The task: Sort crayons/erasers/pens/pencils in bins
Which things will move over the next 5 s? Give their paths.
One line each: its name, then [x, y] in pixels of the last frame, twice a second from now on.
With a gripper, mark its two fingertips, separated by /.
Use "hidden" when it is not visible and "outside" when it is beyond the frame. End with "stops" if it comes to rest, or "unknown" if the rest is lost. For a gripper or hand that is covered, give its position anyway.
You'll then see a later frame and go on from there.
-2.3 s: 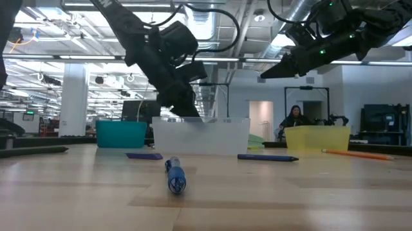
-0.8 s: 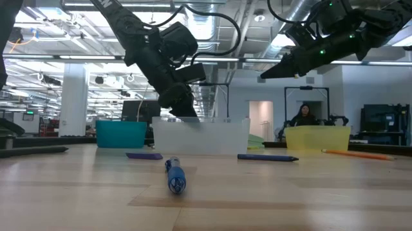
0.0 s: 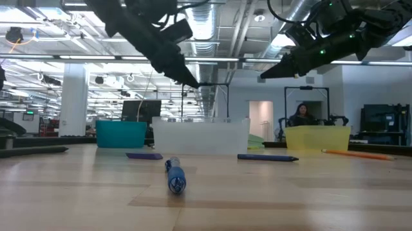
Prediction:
yellow eraser: [256, 148] [256, 148] [256, 148] [256, 148] [256, 148] [256, 148] [256, 148] [256, 148] [256, 148] [252, 137] [241, 116]
robot's left gripper: [198, 87]/[198, 87] [195, 86]/[195, 86] [187, 82]/[187, 82] [183, 85]/[183, 85] [182, 86]/[182, 86] [182, 88]/[182, 88] [182, 87]/[182, 87] [182, 87]/[182, 87] [182, 87]/[182, 87] [182, 88]/[182, 88] [184, 86]/[185, 84]
robot's right gripper: [261, 76]/[261, 76] [261, 79]/[261, 79] [255, 106]/[255, 106] [253, 133]/[250, 130] [258, 150]/[251, 144] [255, 146]/[248, 141] [256, 146]/[249, 142] [252, 147]/[248, 144] [257, 150]/[254, 148] [258, 144]/[257, 144] [242, 114]/[241, 114]

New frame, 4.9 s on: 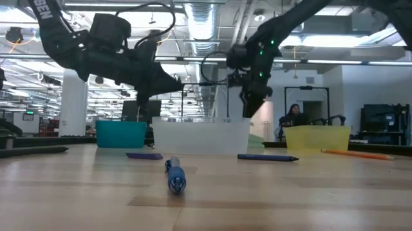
yellow eraser: [247, 123] [218, 92] [207, 87] [206, 86] [206, 86] [203, 90] [196, 91] [157, 99] [132, 105] hidden hidden
robot's left gripper: [183, 88]/[183, 87] [188, 85]/[191, 76] [198, 90]/[201, 82] [202, 88]/[204, 79] [203, 84]/[203, 83] [201, 87]/[202, 87] [195, 89]/[195, 89] [145, 85]/[146, 86] [125, 118]/[125, 118] [121, 131]/[121, 130] [120, 131]/[121, 131]
robot's right gripper: [246, 122]/[245, 121] [218, 92]/[217, 91] [207, 84]/[206, 84] [204, 82]/[204, 82] [203, 81]/[202, 81] [211, 80]/[209, 77] [248, 75]/[247, 74] [256, 80]/[256, 80] stops

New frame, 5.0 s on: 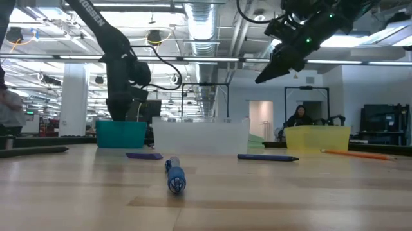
robot's left gripper: [120, 131]/[121, 131] [121, 125]/[122, 124] [115, 120]/[114, 123] [121, 110]/[121, 110] [144, 78]/[144, 78] [156, 71]/[156, 71] [157, 69]/[157, 69] [151, 58]/[151, 58] [152, 61]/[152, 61] stops
robot's right gripper: [256, 81]/[256, 81] [259, 84]/[259, 84] [259, 84]/[259, 84] [259, 85]/[259, 85] [253, 84]/[253, 84] [256, 89]/[256, 89] [256, 81]/[256, 81] [274, 74]/[274, 76] [276, 115]/[278, 117] [276, 152]/[276, 149] [274, 162]/[275, 160]

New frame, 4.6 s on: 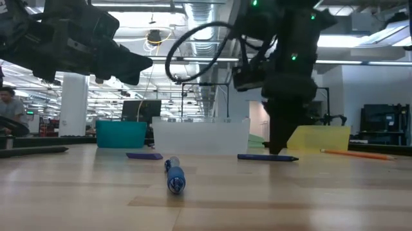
dark blue crayon: [268, 158] [267, 157] [267, 157] [271, 144] [255, 121] [233, 96] [213, 81] [200, 103] [199, 126] [199, 146] [200, 149]
robot's left gripper: [151, 62]/[151, 62] [152, 63]/[152, 63] [152, 66]/[152, 66] [153, 62]/[153, 62] [152, 58]/[152, 58] [156, 70]/[156, 70] [154, 74]/[154, 74] [153, 70]/[153, 70] [153, 73]/[153, 73] [153, 76]/[153, 76] [153, 77]/[153, 77]
robot's right gripper: [275, 157]/[276, 154] [275, 162]/[275, 160] [278, 161]/[278, 160] [283, 149]/[283, 148] [248, 86]/[249, 88] [224, 80]/[225, 82] [220, 77]/[220, 78] [204, 103]/[204, 104] [206, 124]/[206, 126] [211, 143]/[212, 144] [223, 131]/[224, 133]

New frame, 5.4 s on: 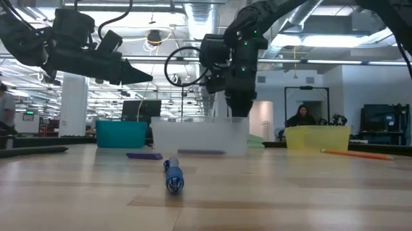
orange pencil: [358, 155] [358, 155] [358, 155] [358, 155] [357, 154] [355, 154] [357, 154] [312, 133] [250, 74] [218, 52] [211, 46]
robot's left gripper: [152, 78]/[152, 78] [152, 80]/[152, 80] [153, 77]/[153, 77] [153, 78]/[153, 78] [153, 79]/[153, 79] [152, 81]/[152, 81] [152, 81]/[152, 81] [154, 76]/[154, 76] [165, 52]/[164, 45] [192, 37]/[191, 29] [202, 35]/[201, 27]
robot's right gripper: [237, 132]/[237, 133] [235, 116]/[235, 116] [250, 103]/[250, 103] [321, 113]/[322, 113] [346, 139]/[354, 137] [348, 156]/[355, 155] [348, 156]/[351, 156] [311, 135]/[313, 135] [239, 71]/[240, 73] [215, 49]/[215, 51] [209, 40]/[209, 42]

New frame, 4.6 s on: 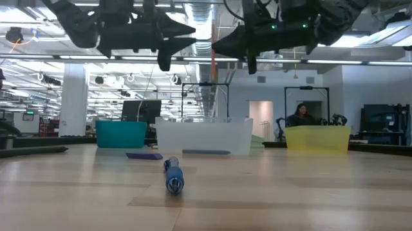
orange pencil: [213, 49] [210, 45] [209, 42] [209, 42] [209, 43] [209, 43] [208, 43] [173, 46] [68, 22] hidden hidden
robot's left gripper: [196, 40]/[195, 32] [204, 34]/[203, 25] [207, 29]/[206, 21] [216, 34]/[215, 26] [217, 28]/[215, 20] [214, 26]/[213, 24] [213, 27]/[212, 27] [186, 35]/[186, 35] [109, 25]/[109, 24] outside outside
robot's right gripper: [211, 45]/[212, 47] [208, 40]/[209, 42] [208, 37]/[208, 38] [208, 35]/[208, 37] [208, 36]/[208, 38] [208, 37]/[209, 39] [209, 46]/[211, 53] [227, 85]/[229, 87] [223, 75]/[223, 75] [224, 79]/[225, 79] [224, 79]/[224, 79]

